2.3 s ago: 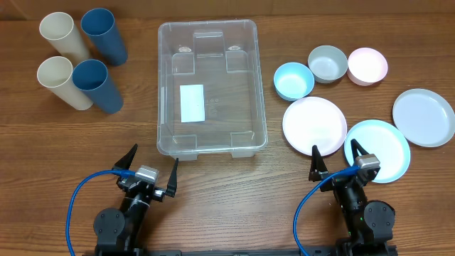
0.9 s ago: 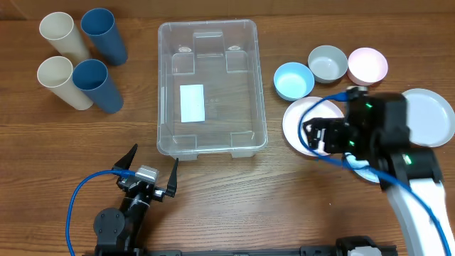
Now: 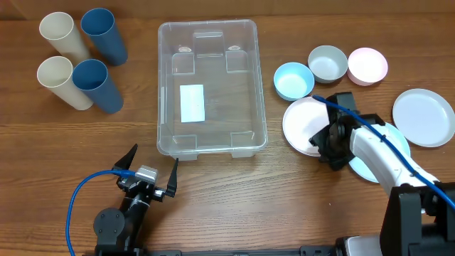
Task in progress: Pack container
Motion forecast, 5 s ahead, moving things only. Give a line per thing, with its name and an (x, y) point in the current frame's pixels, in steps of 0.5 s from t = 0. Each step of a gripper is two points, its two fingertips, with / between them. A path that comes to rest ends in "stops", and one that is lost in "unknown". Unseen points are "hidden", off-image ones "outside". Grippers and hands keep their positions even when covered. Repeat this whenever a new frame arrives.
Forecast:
pink plate: (314, 126) (309, 127) (308, 122) (268, 93) (212, 107) (221, 116) stops
robot's right gripper: (317, 147)/(331, 162) (321, 154)/(325, 159) (327, 162)/(327, 162) (328, 90)/(328, 90) (242, 113)/(242, 113) (230, 117)/(248, 117) (224, 104)/(243, 101) (349, 82)/(369, 99) (439, 121)/(447, 145) (430, 139)/(436, 159) (427, 147)/(427, 148)

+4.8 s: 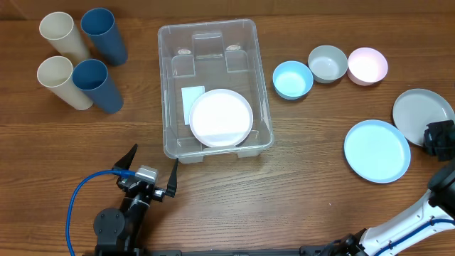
grey plate: (424, 117) (422, 111) (341, 21) (298, 54) (255, 87) (223, 117) stops
light blue plate: (377, 151) (373, 154) (373, 154) (373, 154) (373, 154) (373, 154) (373, 154) (373, 154) (373, 154) (373, 154) (391, 123)
robot's right gripper: (426, 147)/(427, 151) (436, 135)/(436, 135) (364, 50)/(364, 50) (254, 98)/(254, 98) (253, 107)/(253, 107) (243, 112)/(255, 113) (243, 93)/(261, 92) (404, 89)/(422, 108) (408, 159)/(416, 178) (398, 166)/(402, 176) (391, 173)/(391, 174)

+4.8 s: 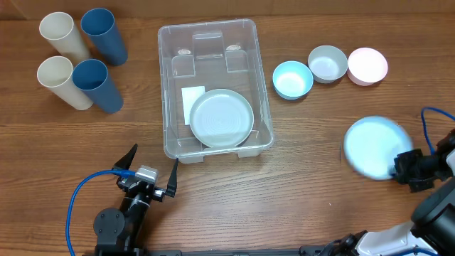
light blue plate: (378, 147) (409, 86) (266, 82) (223, 107) (223, 116) (223, 117) (223, 117) (223, 117) (222, 117) (220, 118) (218, 118)
robot's right gripper: (392, 175)/(392, 177) (418, 132)/(418, 132) (287, 83)/(287, 83) (253, 110)/(253, 110) (245, 113)/(263, 112) (272, 79)/(292, 81) (283, 110)/(301, 112) (265, 111)/(281, 111) (286, 109)/(302, 111) (268, 115)/(284, 116) (297, 76)/(317, 88)

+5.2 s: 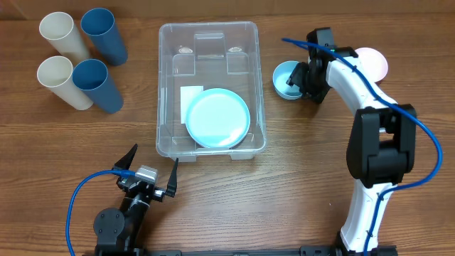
light blue bowl: (292, 80) (289, 75) (273, 58) (226, 58) (218, 62) (227, 64) (237, 69) stops
grey bowl: (328, 64) (328, 64) (328, 64) (328, 64) (328, 64) (328, 64) (328, 64) (328, 64) (328, 64) (324, 59) (317, 50)
robot's right gripper: (292, 84)/(310, 95) (300, 100)/(300, 100) (312, 55)/(312, 55) (243, 50)/(243, 50) (238, 59)/(238, 59) (249, 54)/(252, 53) (238, 64)/(254, 59) (298, 38)/(322, 47) (330, 62)/(346, 76) (327, 82)/(332, 86) (330, 69)/(330, 69)

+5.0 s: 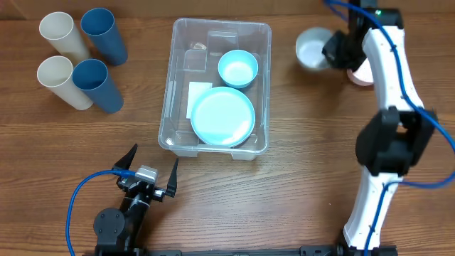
grey bowl: (316, 49) (251, 33) (238, 52) (238, 66) stops
pink bowl: (368, 66) (368, 66) (368, 66) (368, 66) (368, 66) (363, 67) (353, 69) (343, 59) (290, 29) (248, 47) (239, 63)
robot's right gripper: (330, 63)/(330, 63) (261, 41)/(261, 41) (253, 56)/(262, 58) (236, 54)/(256, 56) (370, 43)/(386, 60) (360, 78)/(372, 91) (365, 86)/(365, 86) (359, 72)/(359, 72) (307, 31)/(307, 31) (258, 51)/(270, 54) (233, 68)/(245, 67)

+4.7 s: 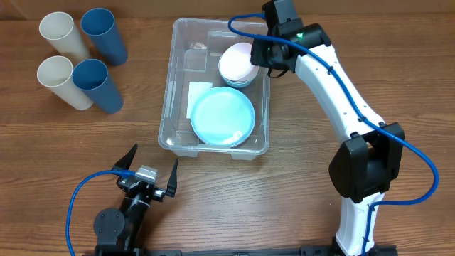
robot's right gripper: (254, 57)/(266, 59) (236, 64)/(249, 63) (236, 77)/(247, 76) (195, 86)/(206, 83) (175, 92)/(187, 89) (170, 101)/(181, 97) (227, 114)/(240, 112) (242, 138)/(254, 136) (243, 126)/(256, 123) (323, 46)/(358, 64) (401, 51)/(431, 80)

